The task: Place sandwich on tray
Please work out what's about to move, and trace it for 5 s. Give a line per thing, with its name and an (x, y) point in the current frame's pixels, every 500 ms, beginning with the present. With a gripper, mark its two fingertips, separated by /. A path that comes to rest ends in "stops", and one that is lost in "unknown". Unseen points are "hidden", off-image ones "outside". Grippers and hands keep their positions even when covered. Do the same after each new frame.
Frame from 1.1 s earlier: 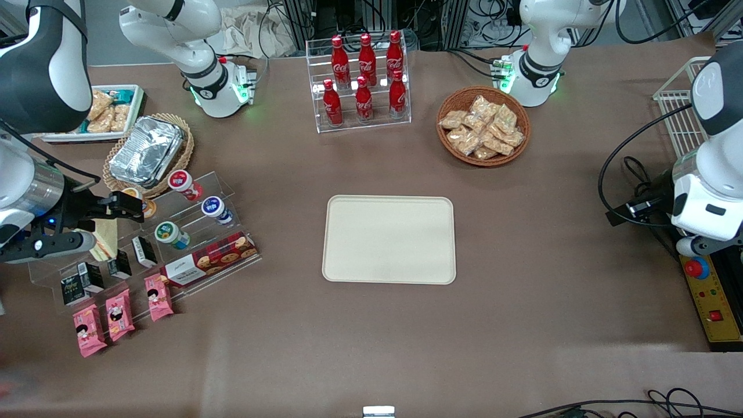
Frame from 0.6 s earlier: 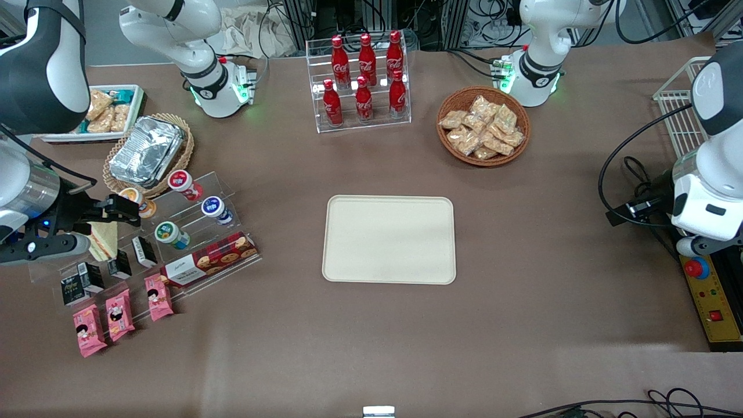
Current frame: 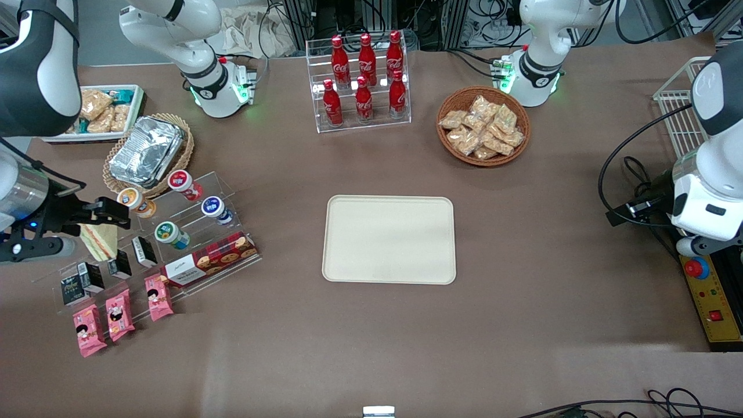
wrapped triangular sandwich: (98, 232) (98, 232) (98, 232) (98, 232) (98, 232) (98, 232) (98, 232) (99, 233) (88, 237) (117, 239) (227, 247)
gripper: (82, 230)/(128, 224) (54, 225)/(98, 224) (48, 221)/(88, 215) (45, 222)/(83, 212) (48, 227)/(84, 215) (59, 231)/(94, 217) (69, 232)/(101, 219) (83, 231)/(98, 224) (63, 233)/(77, 226) (98, 237)/(111, 227) (211, 243)/(221, 230)

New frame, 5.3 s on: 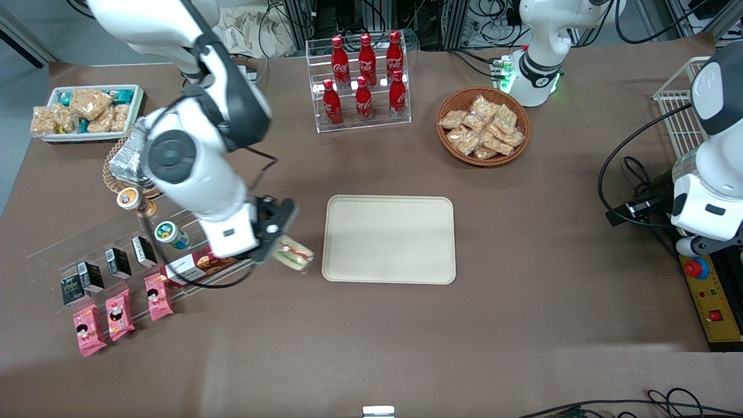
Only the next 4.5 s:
wrapped triangular sandwich: (290, 252) (333, 250) (370, 250) (372, 259) (379, 263) stops
gripper: (263, 248)/(272, 234) (337, 238)/(341, 225) (362, 252)/(365, 240) (365, 264)/(367, 251) (376, 267)/(378, 253) (379, 270)/(385, 243) (329, 267)/(347, 236) (222, 259)/(257, 234) (126, 237)/(167, 220) (61, 226)/(106, 216)

